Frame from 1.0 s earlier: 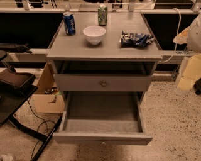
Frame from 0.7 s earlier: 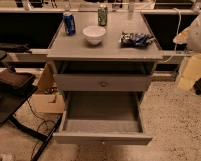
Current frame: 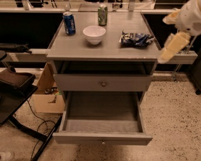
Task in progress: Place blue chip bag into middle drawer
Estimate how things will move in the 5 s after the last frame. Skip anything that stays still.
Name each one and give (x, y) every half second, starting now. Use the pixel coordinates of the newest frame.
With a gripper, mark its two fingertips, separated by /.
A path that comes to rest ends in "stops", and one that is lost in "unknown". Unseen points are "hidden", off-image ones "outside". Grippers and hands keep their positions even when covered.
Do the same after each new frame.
blue chip bag: (137, 39) (137, 39) (137, 39) (137, 39) (136, 39) (135, 39) (135, 39) (140, 29) (151, 21) (172, 24) (187, 36)
robot gripper with yellow fingers: (160, 62)/(163, 21) (148, 47)/(156, 12) (137, 38)/(152, 9) (132, 42)/(147, 19) (130, 45)/(141, 28) (130, 46)/(137, 35) (133, 43)/(135, 37) (138, 32)/(141, 27) (150, 25)/(152, 18) (172, 29)/(177, 20) (189, 42)/(193, 33)

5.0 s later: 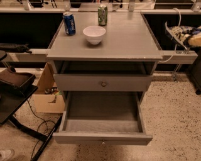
blue chip bag: (187, 36) (184, 54) (179, 58) (162, 75) (143, 97) (131, 109) (126, 112) (120, 115) (118, 117) (118, 124) (117, 124)
robot gripper with yellow fingers: (189, 42)/(193, 33) (187, 60)/(190, 52) (182, 64)/(186, 56) (165, 80)/(169, 72) (146, 101)/(149, 94) (134, 113)/(137, 106) (129, 115)/(131, 109) (123, 118)/(126, 111) (121, 120)/(124, 112) (120, 126)/(124, 110) (121, 129)/(127, 106)

